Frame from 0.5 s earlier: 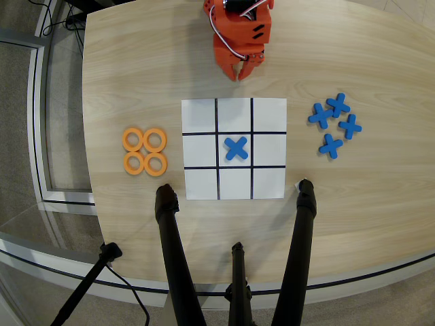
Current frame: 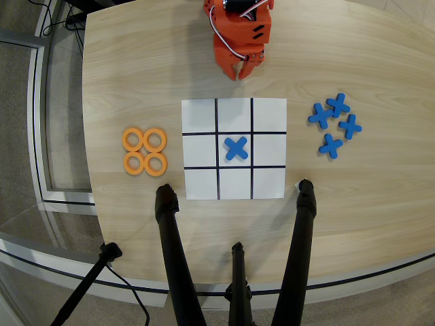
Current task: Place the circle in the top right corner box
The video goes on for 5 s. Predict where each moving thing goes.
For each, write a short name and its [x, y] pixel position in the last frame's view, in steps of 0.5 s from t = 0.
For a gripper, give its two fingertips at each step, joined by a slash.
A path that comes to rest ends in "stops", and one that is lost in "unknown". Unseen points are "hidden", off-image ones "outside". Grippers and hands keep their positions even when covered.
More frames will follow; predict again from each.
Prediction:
orange ring: [155, 140] [155, 140] [155, 140] [155, 140] [156, 128] [158, 109] [159, 90] hidden [225, 152] hidden hidden
gripper: [234, 77]/[235, 77] [211, 95]/[222, 97] [171, 129]/[182, 135] [157, 140]/[167, 146] [159, 139]/[168, 145] [163, 132]/[172, 138] [167, 90]/[175, 97] [168, 89]/[170, 91] [230, 136]/[232, 136] [219, 180]/[221, 180] [214, 188]/[216, 188]

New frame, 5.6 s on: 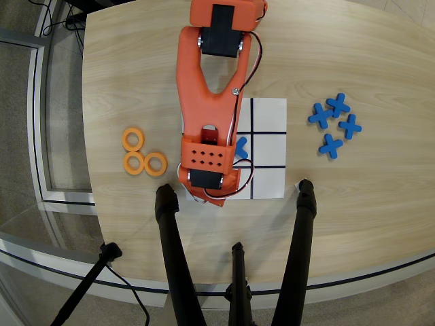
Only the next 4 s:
gripper: [207, 187]/[209, 188] [207, 187]/[210, 188] [201, 194]/[206, 197] [209, 126]/[217, 128] [225, 87]/[231, 88] [217, 77]/[217, 77] [171, 12]/[171, 12] stops

